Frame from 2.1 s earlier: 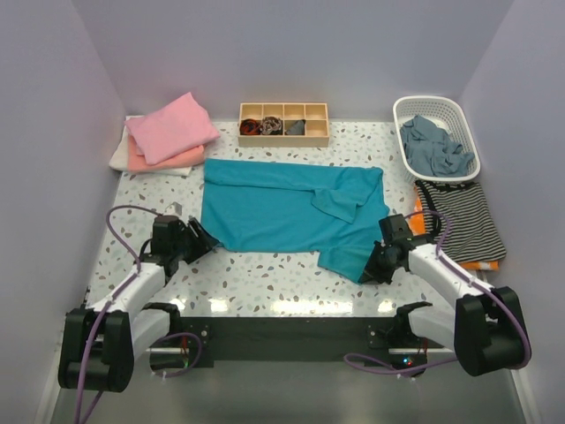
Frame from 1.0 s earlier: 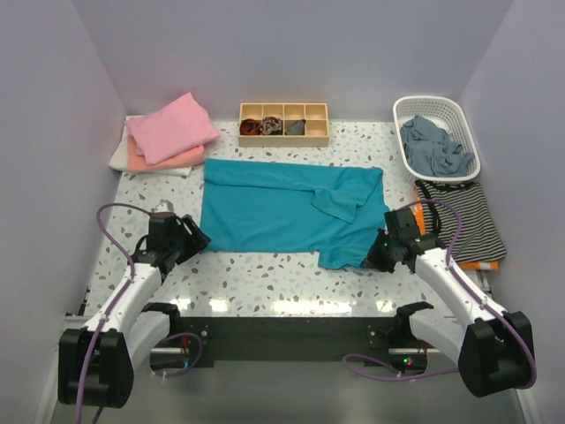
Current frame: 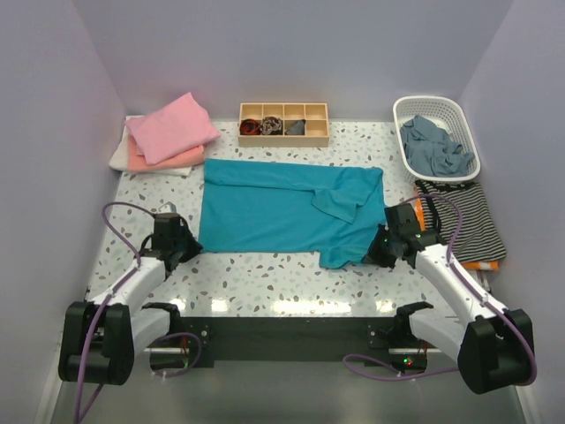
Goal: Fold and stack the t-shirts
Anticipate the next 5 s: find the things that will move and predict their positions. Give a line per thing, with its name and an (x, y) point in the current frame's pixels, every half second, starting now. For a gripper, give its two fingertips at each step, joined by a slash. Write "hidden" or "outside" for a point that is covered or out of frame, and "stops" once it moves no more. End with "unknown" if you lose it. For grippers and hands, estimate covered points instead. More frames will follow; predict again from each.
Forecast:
teal t-shirt: (295, 211) (294, 207) (294, 200) (294, 196) (295, 195) (295, 195) (295, 196) (298, 202) (301, 232) (277, 245) (275, 248)
robot's left gripper: (200, 247)/(200, 247) (200, 227)/(200, 227) (202, 207)/(202, 207) (207, 194)/(207, 194) (212, 189)/(213, 188) (196, 181)/(211, 174) (232, 169)/(244, 164) (237, 190)/(247, 186) (240, 262)/(252, 260) (243, 266)/(255, 264) (272, 186)/(286, 187)
robot's right gripper: (363, 260)/(363, 260) (366, 236)/(366, 236) (372, 210)/(372, 210) (373, 192)/(373, 192) (360, 170)/(363, 172) (356, 156)/(365, 159) (350, 182)/(358, 185) (352, 193)/(360, 196) (345, 178)/(353, 180) (290, 186)/(298, 185) (326, 155)/(335, 154)

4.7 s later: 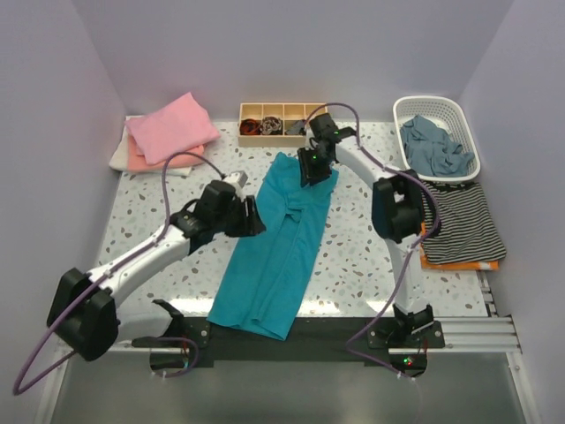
teal t-shirt: (275, 247) (275, 249) (275, 241) (275, 227) (272, 222) (278, 227) stops
robot's left gripper: (250, 228)/(264, 228) (295, 177)/(306, 179) (304, 173)/(313, 175) (287, 154)/(297, 154) (279, 150)/(290, 149) (270, 151)/(283, 151) (251, 188)/(265, 188) (246, 259)/(260, 257) (234, 299)/(249, 296) (244, 306)/(256, 304) (253, 307)/(254, 307)
robot's right gripper: (303, 184)/(310, 183) (336, 169)/(346, 168) (317, 240)/(325, 239) (304, 253)/(312, 252) (284, 278)/(292, 276) (294, 281)/(303, 279) (308, 258)/(320, 255) (330, 277)/(342, 276) (326, 289)/(338, 288) (319, 294)/(330, 295) (319, 297)/(319, 297)

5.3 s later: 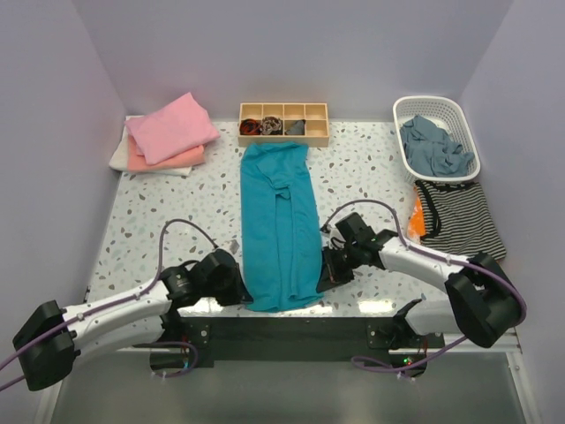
teal t-shirt: (281, 228) (279, 214) (279, 204) (280, 200) (280, 200) (280, 200) (280, 199) (280, 197) (281, 195) stops
robot's left gripper: (252, 299)/(252, 299) (258, 266)/(258, 266) (250, 232)/(250, 232) (242, 218)/(250, 216) (244, 198)/(259, 195) (256, 219)/(267, 217) (259, 223)/(270, 221) (259, 209)/(270, 209) (253, 204)/(265, 204) (245, 194)/(260, 194) (240, 245)/(255, 243)
robot's right gripper: (317, 290)/(317, 290) (309, 258)/(309, 258) (305, 230)/(305, 230) (308, 211)/(311, 211) (306, 191)/(312, 190) (291, 218)/(298, 217) (291, 219)/(297, 219) (299, 206)/(305, 205) (304, 204)/(310, 203) (309, 191)/(330, 188) (325, 227)/(345, 231)

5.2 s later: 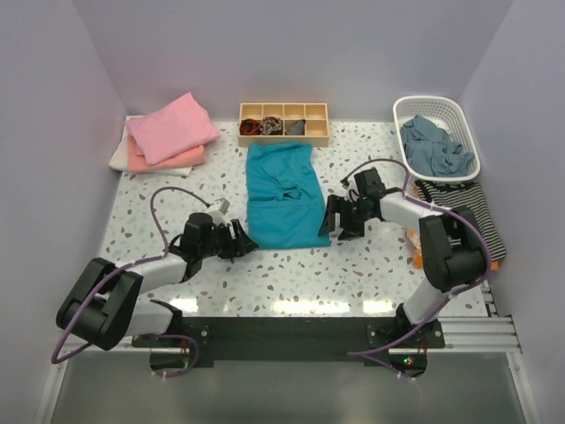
teal t-shirt: (285, 197) (284, 197) (285, 203) (290, 221) (294, 222) (294, 209) (296, 189) (297, 184) (297, 183) stops
robot's left gripper: (244, 246)/(257, 245) (254, 242)/(262, 241) (258, 246)/(258, 246) (261, 273)/(261, 273) (262, 256)/(262, 256) (269, 217)/(269, 217) (274, 175)/(275, 174) (230, 147)/(243, 143) (288, 163)/(295, 163) (290, 171)/(296, 170) (270, 171)/(277, 170)
robot's right gripper: (319, 233)/(338, 238) (312, 236)/(319, 239) (314, 243)/(314, 243) (323, 272)/(323, 272) (326, 256)/(327, 256) (319, 217)/(319, 217) (310, 172)/(313, 173) (323, 138)/(337, 142) (313, 159)/(315, 159) (307, 167)/(307, 167) (310, 152)/(312, 153)

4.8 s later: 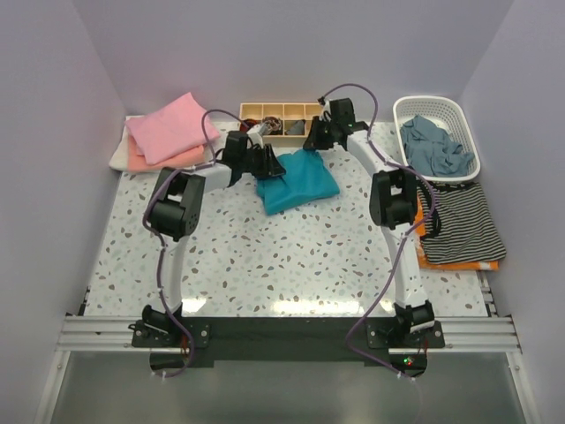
teal t-shirt: (297, 182) (285, 184) (283, 187) (284, 187) (287, 189) stops
robot's left gripper: (278, 171)/(285, 170) (265, 172)/(273, 172) (260, 159)/(271, 160) (264, 195)/(272, 194) (252, 204)/(261, 204) (245, 184)/(257, 184) (255, 173)/(265, 173) (257, 173)/(267, 173) (264, 171)/(272, 172) (265, 174)/(266, 174) (256, 177)/(257, 177)
robot's right gripper: (305, 147)/(307, 147) (314, 155)/(317, 156) (319, 143)/(324, 143) (301, 171)/(306, 171) (312, 183)/(316, 183) (321, 172)/(330, 172) (312, 185)/(321, 186) (303, 195)/(312, 195) (300, 200)/(308, 201) stops

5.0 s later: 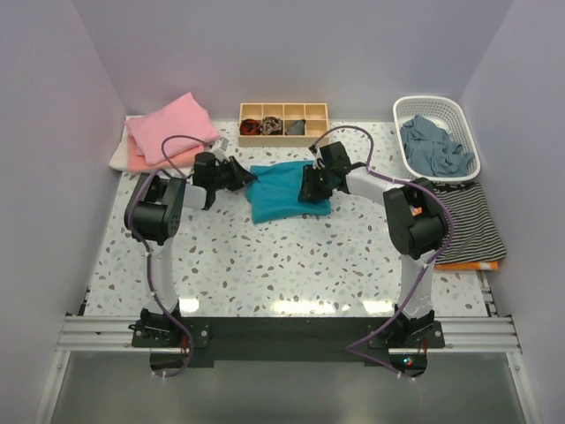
robot's left gripper: (256, 177)/(257, 177) (254, 175)/(265, 170) (247, 174)/(268, 174) (268, 164)/(284, 167) (259, 173)/(277, 177) (245, 158)/(267, 163) (253, 193)/(272, 196) (241, 193)/(264, 193) (259, 188)/(279, 188) (281, 189)/(286, 189) (278, 174)/(279, 175)
robot's right gripper: (299, 199)/(307, 199) (300, 198)/(308, 198) (314, 183)/(323, 182) (303, 198)/(312, 198) (308, 199)/(317, 199) (321, 184)/(335, 184) (320, 184)/(332, 184) (317, 187)/(330, 188) (310, 191)/(322, 192) (304, 194)/(314, 196) (318, 197)/(331, 198)

